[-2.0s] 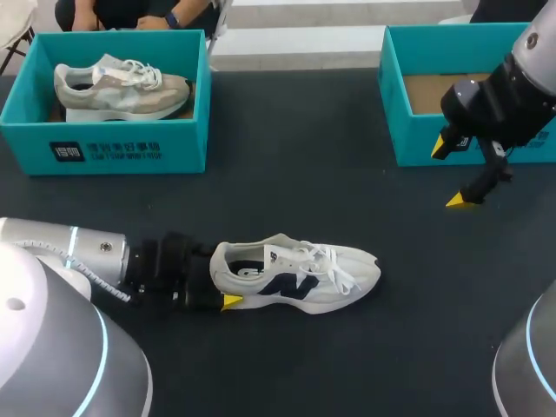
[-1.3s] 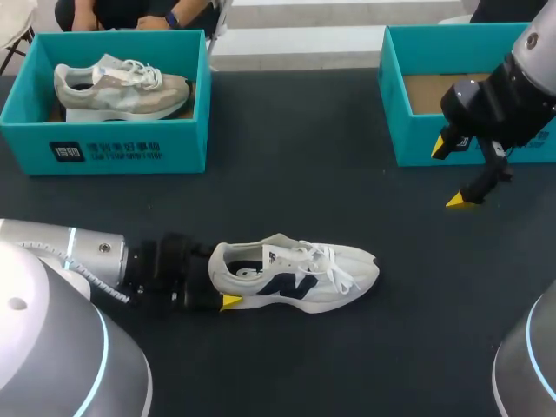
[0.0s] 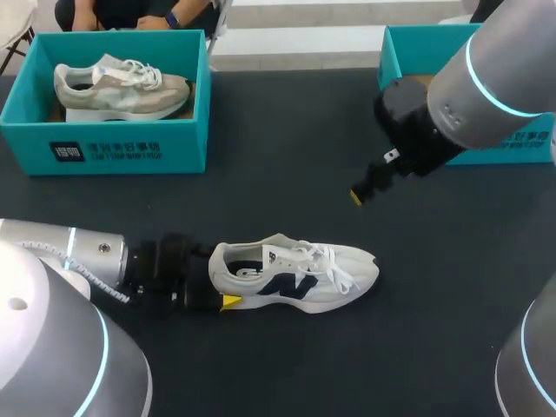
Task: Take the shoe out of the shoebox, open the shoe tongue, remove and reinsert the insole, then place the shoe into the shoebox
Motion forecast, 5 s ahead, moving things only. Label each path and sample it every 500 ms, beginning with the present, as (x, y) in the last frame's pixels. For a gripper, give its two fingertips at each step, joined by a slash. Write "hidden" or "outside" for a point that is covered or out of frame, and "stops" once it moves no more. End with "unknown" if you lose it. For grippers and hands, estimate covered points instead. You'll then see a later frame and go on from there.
robot's right gripper: (358, 202)/(397, 178) (354, 222)/(392, 198) (313, 230)/(358, 211) (269, 241)/(315, 225) (256, 246)/(303, 229) (266, 239)/(315, 231) (253, 255)/(301, 247) (258, 266)/(305, 256) (270, 272)/(314, 258) (285, 266)/(321, 252) (312, 252)/(316, 250)

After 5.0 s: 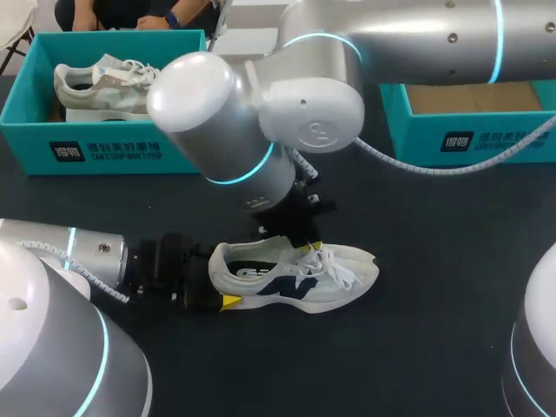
robot's right gripper: (312, 252)/(316, 250) (346, 250)/(349, 250) (349, 262)/(368, 259) (340, 248)/(374, 241) (302, 219)/(349, 200) (259, 215)/(276, 200) (264, 246)/(264, 246) (261, 263)/(261, 263) (264, 272)/(267, 264) (270, 279)/(276, 261) (274, 282)/(276, 276)

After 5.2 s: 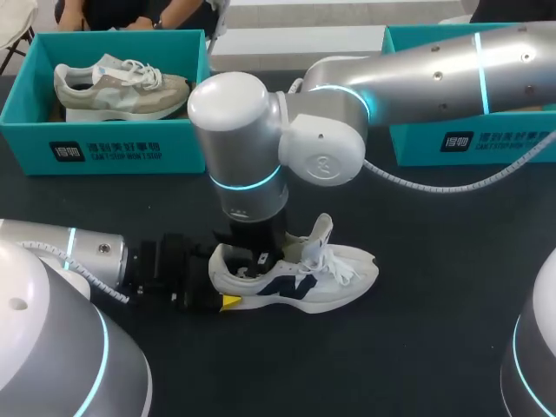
black insole: (290, 277) (281, 268) (272, 259) (264, 254) (259, 253) (259, 253) (259, 253) (259, 253) (259, 253) (246, 239) (236, 220)
robot's right gripper: (276, 279)/(276, 279) (285, 264)/(285, 264) (275, 245)/(275, 245) (247, 240)/(247, 239) (234, 243)/(246, 223) (242, 242)/(256, 221) (242, 247)/(247, 223) (242, 250)/(237, 233) (233, 255)/(229, 246) (214, 234)/(214, 233) (200, 203)/(201, 202)

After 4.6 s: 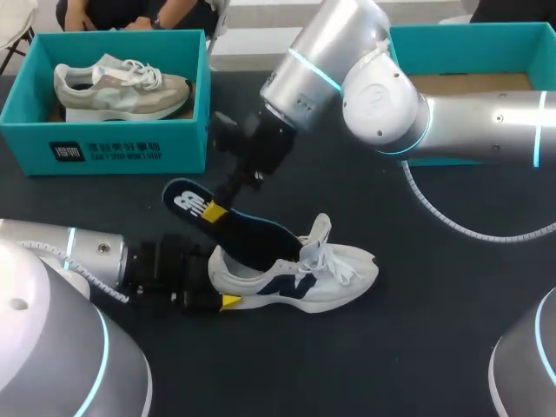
black insole: (239, 229) (235, 217) (226, 203) (208, 163) (222, 122) (248, 126) (275, 133) (302, 143) (324, 146) (335, 144) (333, 144)
robot's right gripper: (207, 223)/(207, 222) (201, 203)/(201, 202) (195, 194)/(196, 193) (181, 141)/(182, 140) (200, 91)/(201, 91) (227, 79)/(227, 79) (258, 84)/(259, 85) (283, 96)/(284, 96) (309, 101)/(309, 101) (316, 101)/(316, 101) (314, 99)/(314, 100)

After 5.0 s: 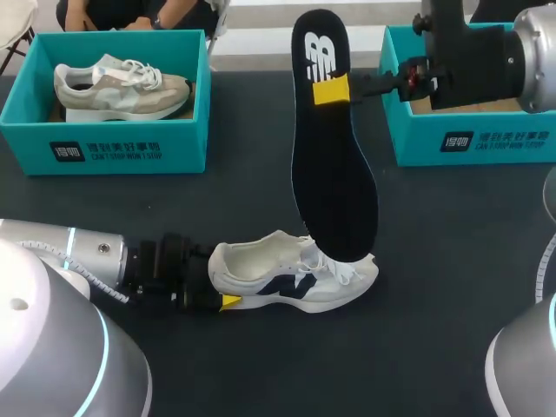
robot's left gripper: (238, 264)/(239, 300) (230, 262)/(232, 302) (213, 255)/(211, 293) (206, 249)/(202, 287) (206, 237)/(203, 272) (208, 222)/(211, 260) (216, 212)/(218, 251) (223, 212)/(227, 252) (227, 218)/(229, 259) (248, 211)/(252, 253) (262, 216)/(268, 256)

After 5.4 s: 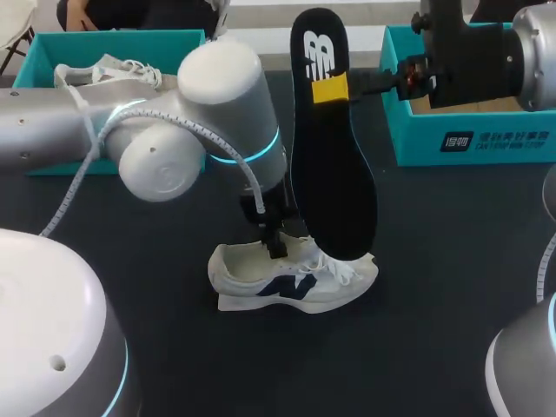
white sneaker with navy logo: (294, 275) (294, 275) (291, 269) (285, 257) (283, 251) (281, 244) (277, 238) (289, 244) (294, 251) (294, 257) (295, 259)
robot's left gripper: (278, 234)/(281, 259) (284, 250)/(286, 263) (284, 262)/(284, 263) (280, 241)/(280, 242) (286, 238)/(285, 239) (286, 240)/(286, 241) (286, 235)/(284, 235) (301, 238)/(299, 237) (304, 246)/(303, 246) (306, 256)/(302, 255) (335, 231)/(298, 229)

